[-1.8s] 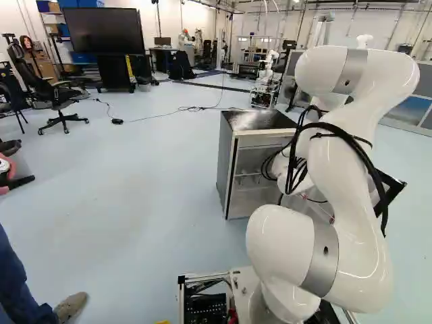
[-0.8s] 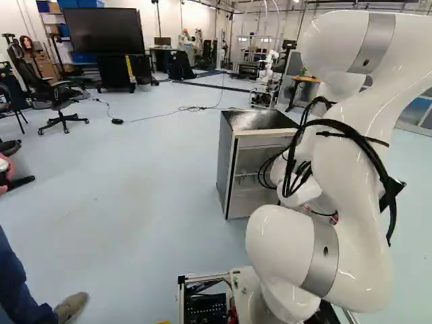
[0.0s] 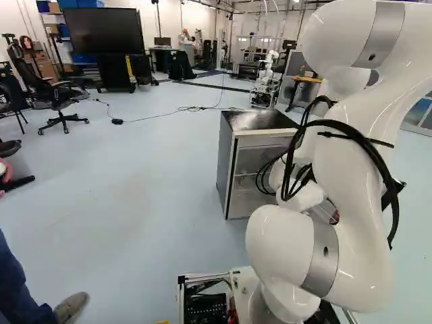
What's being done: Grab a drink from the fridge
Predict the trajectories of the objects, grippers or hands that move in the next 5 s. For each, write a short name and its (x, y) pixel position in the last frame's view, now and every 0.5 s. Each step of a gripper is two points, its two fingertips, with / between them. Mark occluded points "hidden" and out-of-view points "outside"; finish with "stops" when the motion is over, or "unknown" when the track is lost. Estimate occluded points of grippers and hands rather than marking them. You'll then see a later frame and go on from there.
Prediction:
robot gripper: (329, 215)/(352, 203) (327, 215)/(350, 203) (326, 214)/(349, 203) (326, 213)/(348, 202) (326, 211)/(348, 201) (327, 210)/(348, 200) (331, 207)/(344, 201) (331, 207)/(344, 201) (333, 206)/(346, 201) (334, 206)/(346, 201) (329, 201)/(342, 196)

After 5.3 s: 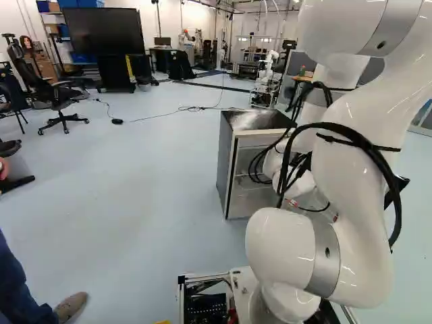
robot gripper: (326, 196)/(339, 190) (315, 178)/(328, 173) (296, 153)/(309, 151) (275, 132)/(288, 132) (266, 128)/(279, 128) (258, 124)/(270, 124) (249, 120)/(261, 121) (247, 121)/(259, 122) (243, 121)/(262, 122) (238, 121)/(268, 122) (239, 124)/(271, 125)

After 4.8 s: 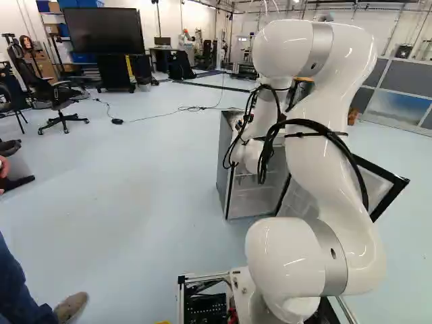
robot gripper: (238, 122)/(269, 123) (240, 127)/(273, 128) (252, 132)/(285, 133) (266, 136)/(299, 137) (283, 139)/(316, 142) (300, 142)/(333, 147) (312, 143)/(345, 150) (320, 143)/(353, 151) (327, 142)/(361, 153) (332, 143)/(366, 156) (334, 145)/(371, 159)

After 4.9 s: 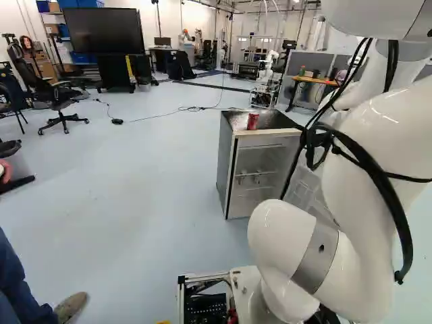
robot gripper: (334, 144)/(371, 159) (335, 145)/(374, 161) (340, 147)/(379, 163) (346, 150)/(385, 165) (354, 153)/(392, 168) (360, 155)/(396, 170) (363, 158)/(398, 172) (364, 160)/(398, 175) (364, 163)/(398, 178) (365, 167)/(398, 182) (364, 173)/(398, 189)

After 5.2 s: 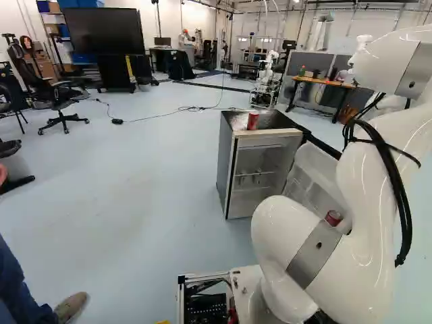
black mini fridge door: (331, 193) (324, 196) (315, 198) (308, 199) (300, 200) (294, 200) (288, 200) (281, 198) (275, 196) (271, 193) (269, 189)
robot gripper: (362, 175)/(398, 192) (357, 179)/(394, 196) (349, 181)/(388, 198) (340, 181)/(380, 199) (330, 181)/(371, 200) (320, 182)/(361, 200) (309, 183)/(350, 199) (296, 184)/(337, 198) (281, 181)/(321, 194) (270, 176)/(307, 187) (262, 170)/(297, 177)

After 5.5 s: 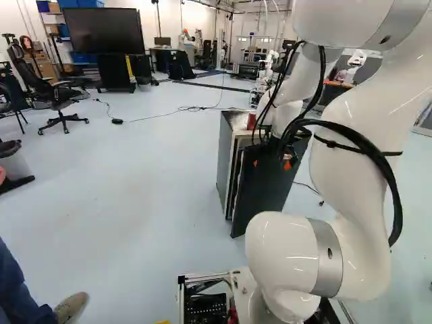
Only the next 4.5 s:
robot gripper: (255, 164)/(287, 167) (253, 160)/(283, 163) (251, 155)/(280, 157) (250, 153)/(279, 155) (251, 157)/(281, 159) (250, 159)/(282, 164) (245, 147)/(272, 150) (241, 134)/(268, 138) (238, 125)/(269, 130) (237, 121)/(269, 124)

